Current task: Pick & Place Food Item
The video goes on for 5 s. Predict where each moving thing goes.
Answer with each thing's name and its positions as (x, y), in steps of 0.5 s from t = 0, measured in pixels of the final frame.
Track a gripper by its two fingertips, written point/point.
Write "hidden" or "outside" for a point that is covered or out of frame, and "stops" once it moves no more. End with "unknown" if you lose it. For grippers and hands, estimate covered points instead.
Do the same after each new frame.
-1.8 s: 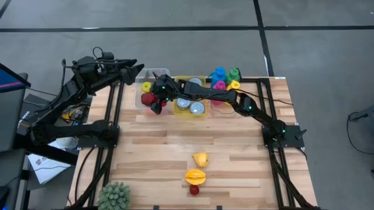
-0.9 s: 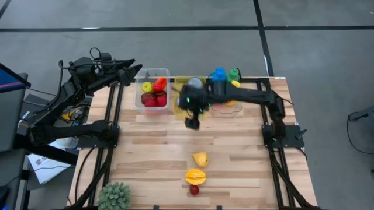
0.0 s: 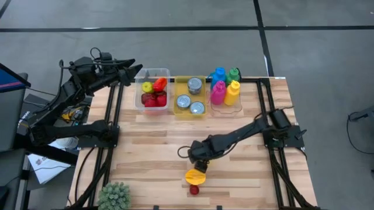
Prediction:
yellow pear: (203, 160) (211, 162) (216, 150) (211, 120) (228, 99) (273, 102) (267, 82) (247, 55) (216, 60) (183, 72) (154, 86)
robot's left gripper: (136, 60)/(142, 65) (136, 60)/(142, 65) (136, 60)/(142, 65) (126, 57)/(133, 61) (125, 55)/(132, 59) (123, 54)/(131, 57) (119, 53)/(128, 54) (118, 52)/(128, 54) (113, 64)/(121, 66) (136, 83)/(136, 83) (138, 96)/(138, 96)
robot's right gripper: (200, 163)/(206, 150) (207, 165)/(212, 155) (212, 158)/(215, 149) (194, 120)/(197, 112) (223, 97)/(216, 87) (292, 106)/(274, 91) (366, 81)/(353, 58) (271, 44)/(267, 32) (195, 58)/(195, 52) (162, 79)/(163, 74) (147, 83)/(149, 78)

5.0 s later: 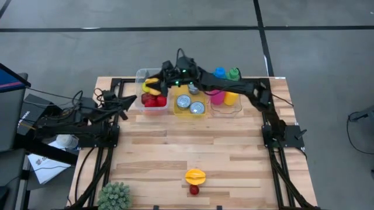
yellow pear: (154, 86) (156, 94) (155, 94) (152, 94) stops
orange-yellow starfruit: (195, 177) (195, 177) (195, 177) (195, 177) (195, 177) (195, 177) (195, 177) (195, 177) (196, 177) (193, 168) (191, 154)
robot's left gripper: (138, 96)/(138, 96) (135, 99)/(135, 99) (146, 110)/(146, 110) (148, 111)/(148, 111) (148, 112)/(148, 112) (151, 123)/(151, 124) stops
robot's right gripper: (147, 83)/(149, 78) (149, 92)/(153, 87) (151, 95)/(155, 88) (150, 93)/(155, 82) (165, 95)/(169, 82) (189, 119)/(192, 107) (194, 161)/(195, 147) (196, 179)/(197, 165) (195, 180)/(197, 169) (194, 169)/(194, 168) (191, 153)/(191, 153)

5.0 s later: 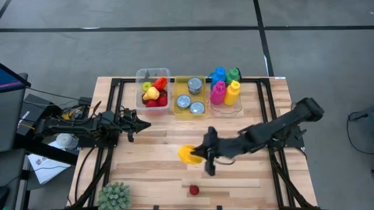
orange-yellow starfruit: (191, 154) (225, 145) (274, 152) (202, 123) (160, 93) (149, 78) stops
robot's right gripper: (191, 153)/(191, 153) (229, 140)/(228, 140) (277, 144)/(277, 144) (204, 129)/(204, 129) (162, 85)/(163, 84) (148, 73)/(148, 73) (152, 73)/(152, 72) (150, 74)/(154, 71) (163, 87)/(166, 78) (191, 172)/(191, 159) (190, 194)/(190, 182)

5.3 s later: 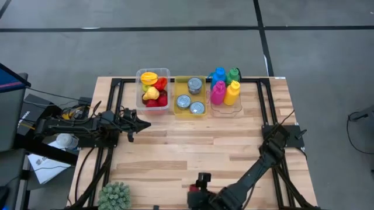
small dark red fruit: (194, 190) (194, 190) (194, 190) (194, 190) (194, 190) hidden hidden (195, 181) (194, 154) (175, 114) (161, 95)
robot's right gripper: (190, 198)/(191, 185) (191, 195)/(193, 182) (212, 166)/(212, 156) (210, 165)/(210, 157) (196, 188)/(194, 171) (190, 198)/(188, 182) (192, 195)/(191, 185) (186, 194)/(185, 184) (196, 167)/(192, 155) (168, 111)/(172, 104) (155, 97)/(160, 91)

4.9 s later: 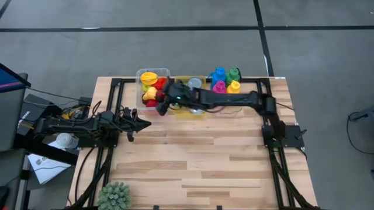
robot's right gripper: (156, 96)/(161, 91) (156, 100)/(161, 93) (156, 94)/(163, 82) (228, 74)/(230, 69) (263, 90)/(263, 90) (243, 104)/(243, 104) (236, 111)/(236, 111) stops

